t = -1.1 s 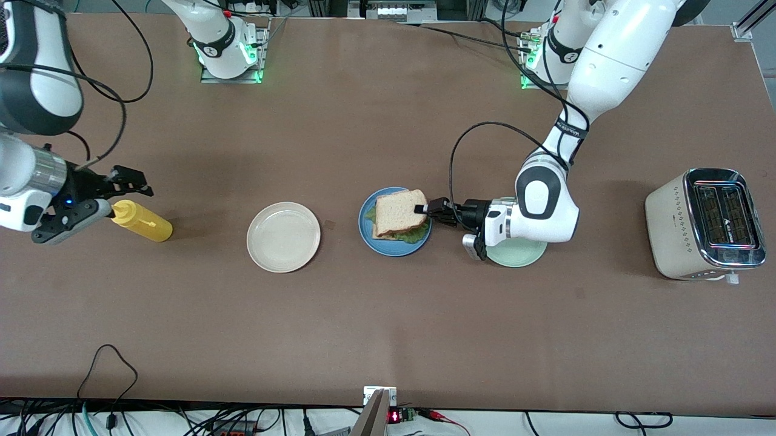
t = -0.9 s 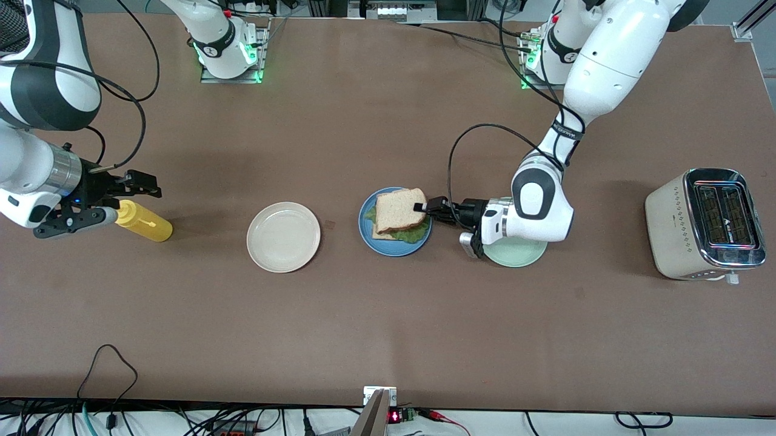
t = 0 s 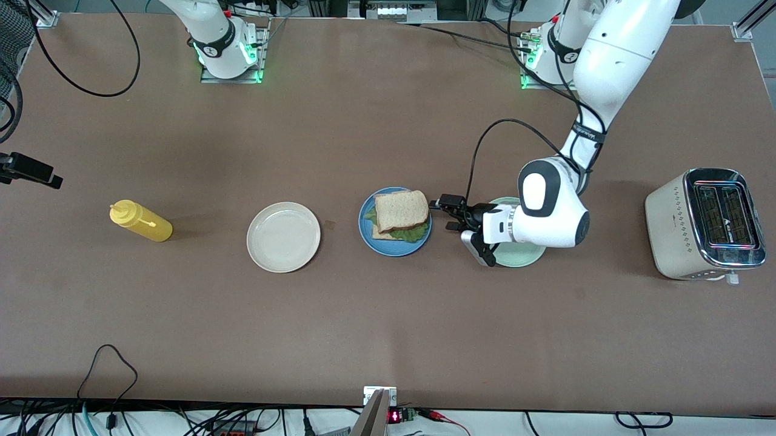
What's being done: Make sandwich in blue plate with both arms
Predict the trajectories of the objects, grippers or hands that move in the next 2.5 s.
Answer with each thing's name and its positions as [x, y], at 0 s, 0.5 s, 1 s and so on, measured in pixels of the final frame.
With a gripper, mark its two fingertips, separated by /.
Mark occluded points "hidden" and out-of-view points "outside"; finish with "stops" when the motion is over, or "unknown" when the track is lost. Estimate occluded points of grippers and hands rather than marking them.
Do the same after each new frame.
robot's left gripper: [430, 206]/[445, 225] [471, 196]/[497, 218] [538, 166]/[577, 186] [624, 152]/[673, 163] [616, 148]/[664, 153] [615, 149]/[663, 154]
robot's right gripper: [13, 180]/[58, 184] [30, 169]/[78, 173] [37, 154]/[83, 158] [38, 148]/[84, 151] stops

